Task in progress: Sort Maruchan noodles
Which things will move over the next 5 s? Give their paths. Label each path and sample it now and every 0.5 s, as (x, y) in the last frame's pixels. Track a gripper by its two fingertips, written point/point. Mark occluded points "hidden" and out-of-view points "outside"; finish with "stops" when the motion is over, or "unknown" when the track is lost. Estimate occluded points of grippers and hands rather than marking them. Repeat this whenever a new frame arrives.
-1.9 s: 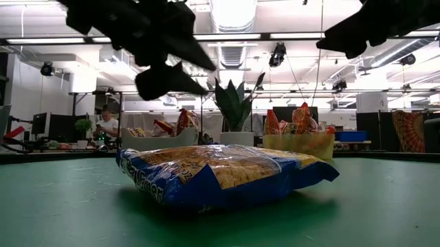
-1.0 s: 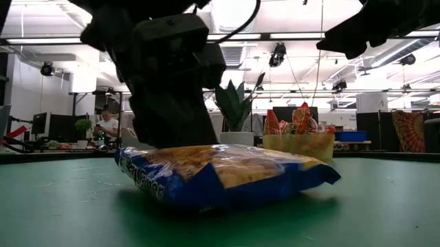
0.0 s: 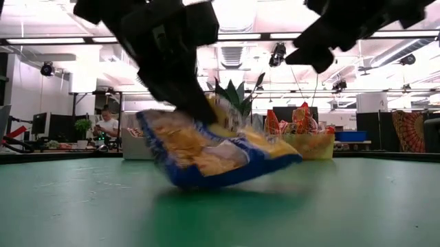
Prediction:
blue and yellow Maruchan noodle packet: (214, 144) (214, 119) (225, 109) (235, 99) (257, 83) (265, 71) (273, 59) (279, 46) (244, 28) (149, 9) (58, 11)
robot's left gripper: (213, 120)/(213, 120) (217, 89)/(217, 89) (226, 75)/(226, 75) (229, 61)/(231, 57) (224, 23)/(230, 7) (245, 24)/(258, 8) (257, 33)/(268, 22) (262, 27)/(263, 26) (235, 14)/(236, 13) outside outside
robot's right gripper: (295, 46)/(288, 61) (258, 74)/(252, 87) (234, 100)/(231, 106) (238, 101)/(238, 102) (262, 73)/(261, 74) (278, 53)/(277, 54) (279, 52)/(277, 53) (279, 49)/(276, 53) (299, 17)/(290, 32) (315, 3)/(305, 18) (308, 13)/(303, 25)

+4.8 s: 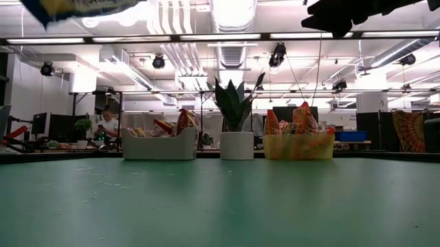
blue and yellow Maruchan noodle packet: (79, 3) (27, 24) hidden hidden hidden hidden (3, 71) (2, 73) hidden hidden hidden
robot's left gripper: outside outside outside outside outside outside (23, 27)/(29, 24) outside outside outside outside

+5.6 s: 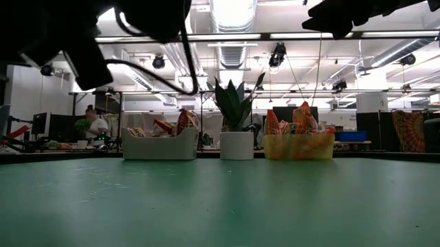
robot's left gripper: outside outside (0, 9)/(0, 9) outside outside outside outside outside outside (129, 26)/(129, 26) (120, 47)/(120, 47)
robot's right gripper: (309, 16)/(303, 27) (309, 16)/(303, 27) (309, 18)/(303, 28) (307, 20)/(302, 30) (307, 19)/(302, 29) (307, 19)/(302, 29) (309, 21)/(302, 30) (326, 19)/(318, 26) (353, 13)/(340, 22) (361, 26)/(347, 35) (359, 34)/(348, 39)

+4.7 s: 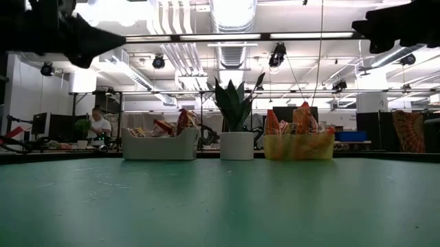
robot's left gripper: (126, 39)/(126, 39) (119, 52)/(119, 52) (120, 64)/(120, 64) stops
robot's right gripper: (359, 31)/(347, 38) (358, 36)/(349, 40) (351, 56)/(345, 58) (351, 69)/(345, 70) (347, 71)/(343, 74) stops

